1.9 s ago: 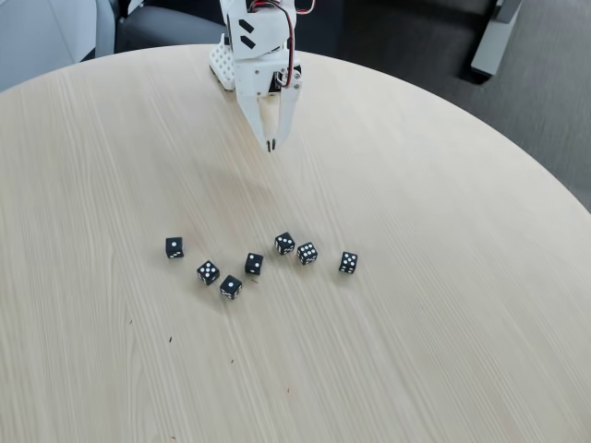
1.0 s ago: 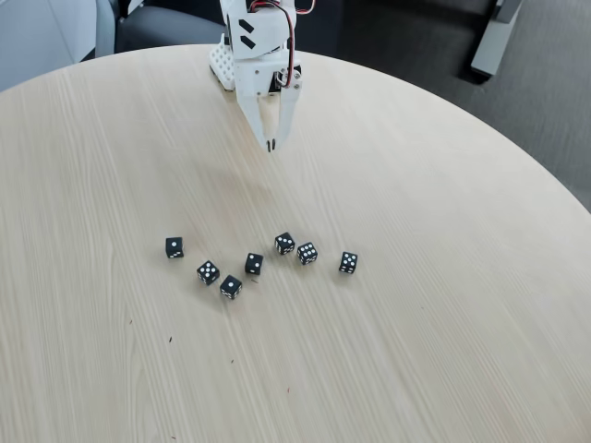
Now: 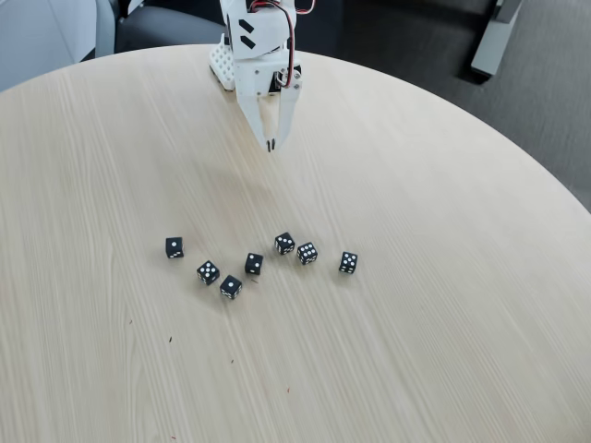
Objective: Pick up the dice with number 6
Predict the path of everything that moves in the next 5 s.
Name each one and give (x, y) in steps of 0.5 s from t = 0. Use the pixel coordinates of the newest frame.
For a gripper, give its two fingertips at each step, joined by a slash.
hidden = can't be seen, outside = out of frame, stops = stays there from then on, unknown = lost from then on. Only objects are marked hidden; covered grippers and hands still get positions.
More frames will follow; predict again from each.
white robot gripper: (268, 150)/(275, 149) (270, 154)/(277, 153) (277, 177)/(286, 177) (287, 222)/(304, 228) (289, 232)/(317, 241) (289, 239)/(325, 249) (283, 240)/(323, 252) (282, 241)/(323, 255) (285, 241)/(321, 258) (287, 240)/(317, 263) (288, 239)/(316, 264)

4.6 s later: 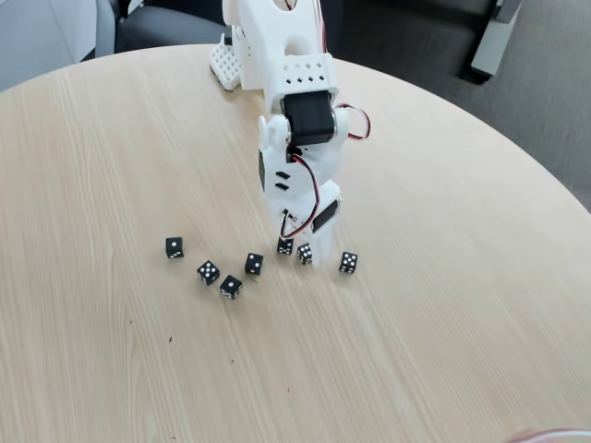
white robot gripper: (287, 240)/(316, 264) (288, 238)/(316, 264) (290, 237)/(316, 263) (289, 238)/(316, 270) (289, 239)/(315, 270) (290, 239)/(317, 271) (290, 239)/(312, 274) (287, 242)/(308, 282) (283, 246)/(309, 292) (278, 251)/(310, 302) (281, 234)/(304, 275)

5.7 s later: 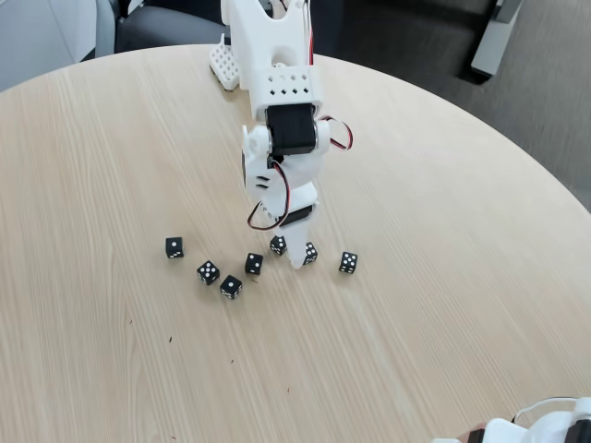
black die showing six: (307, 253) (307, 253) (307, 253) (307, 253) (307, 253) (305, 248) (301, 235) (297, 222) (296, 159) (284, 147) (279, 155)
white robot gripper: (282, 237)/(297, 268) (281, 240)/(295, 273) (265, 245)/(274, 278) (263, 245)/(271, 279) (290, 243)/(305, 273) (298, 239)/(314, 262) (294, 228)/(310, 248) (290, 216)/(306, 234) (284, 163)/(308, 167) (273, 153)/(296, 153) (268, 161)/(290, 159)

